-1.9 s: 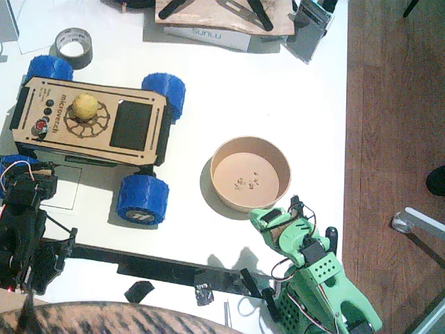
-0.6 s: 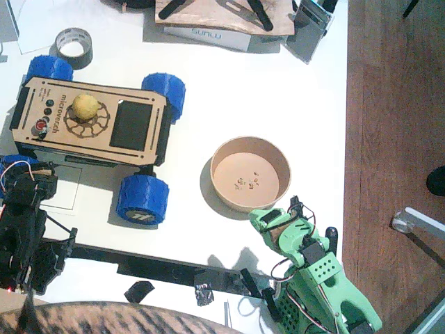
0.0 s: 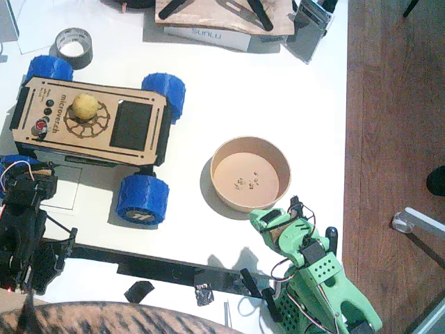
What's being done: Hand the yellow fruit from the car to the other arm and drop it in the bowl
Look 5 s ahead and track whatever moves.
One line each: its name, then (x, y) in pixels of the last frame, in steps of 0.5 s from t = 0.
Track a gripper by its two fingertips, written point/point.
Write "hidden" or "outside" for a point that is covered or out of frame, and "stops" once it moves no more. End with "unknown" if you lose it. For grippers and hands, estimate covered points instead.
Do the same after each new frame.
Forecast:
left gripper: (43, 193)/(39, 193) (43, 193)/(39, 193) (43, 193)/(39, 193) (43, 193)/(39, 193) (43, 193)/(39, 193) (43, 193)/(39, 193) (44, 173)/(40, 171) (48, 151)/(45, 143) (55, 136)/(52, 120) (61, 121)/(59, 96) (70, 116)/(71, 86)

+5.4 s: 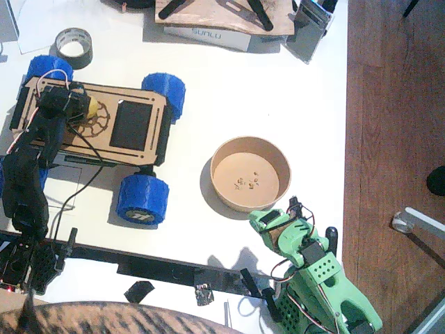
yellow fruit: (85, 106) (85, 106) (85, 106) (86, 105) (84, 102) (82, 97) (85, 103) (118, 153) (153, 197) (163, 212) (167, 217)
left gripper: (79, 118)/(82, 85) (81, 118)/(84, 88) (82, 118)/(85, 91) (82, 117)/(86, 93) (81, 114)/(84, 90) (78, 109)/(79, 84) (83, 116)/(81, 90) (120, 167)/(110, 141) (152, 211)/(147, 184) (164, 226)/(157, 200) (169, 230)/(161, 204)
right gripper: (249, 215)/(250, 220) (249, 215)/(250, 220) (249, 214)/(251, 219) (250, 213)/(251, 219) (248, 213)/(250, 218) (245, 214)/(248, 218) (236, 218)/(239, 222) (205, 242)/(210, 242) (179, 275)/(187, 254) (166, 270)/(173, 241) (156, 255)/(166, 231)

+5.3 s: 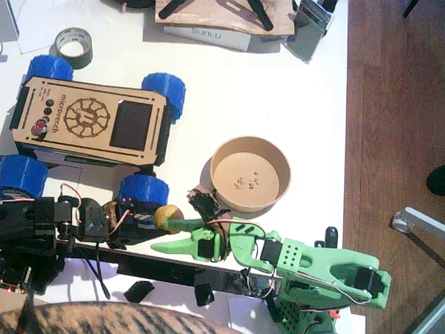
yellow fruit: (169, 219) (170, 219) (170, 219) (170, 219) (170, 219) (170, 221) (170, 223) (170, 224) (170, 224) (172, 223) (179, 213)
left gripper: (171, 232)/(163, 207) (173, 232)/(164, 207) (173, 232)/(164, 207) (173, 232)/(164, 207) (173, 232)/(164, 207) (173, 234)/(165, 208) (172, 236)/(166, 210) (172, 237)/(166, 210) (172, 237)/(166, 210) (173, 238)/(158, 194) (173, 235)/(150, 177)
right gripper: (151, 246)/(163, 224) (169, 241)/(185, 224) (173, 230)/(193, 216) (164, 220)/(185, 206) (153, 215)/(174, 200) (147, 215)/(167, 203) (144, 219)/(162, 214) (145, 220)/(161, 220) (146, 220)/(161, 222) (148, 219)/(162, 222) (157, 209)/(170, 214)

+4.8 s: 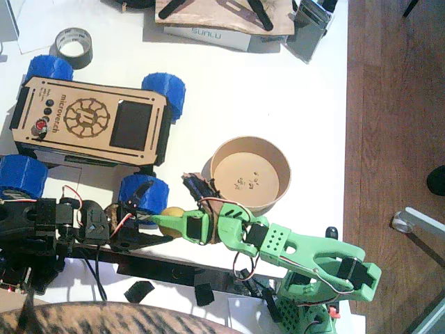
yellow fruit: (173, 222) (188, 200) (207, 161) (229, 147) (254, 150) hidden (219, 163) stops
brown paper bowl: (250, 174) (250, 174) (250, 174) (250, 174) (250, 174) (250, 174) (245, 171) (241, 169) stops
left gripper: (173, 238)/(152, 182) (173, 230)/(147, 170) (157, 196)/(139, 145) (90, 163)/(93, 138) (59, 186)/(57, 180) (56, 201)/(53, 198) stops
right gripper: (149, 218)/(163, 221) (169, 196)/(180, 204) (193, 148)/(201, 166) (223, 133)/(229, 154) (248, 139)/(257, 162) (255, 143)/(263, 167) (255, 137)/(263, 168) (246, 146)/(253, 176) (247, 170)/(251, 190) (254, 196)/(255, 205) (248, 214)/(249, 221)

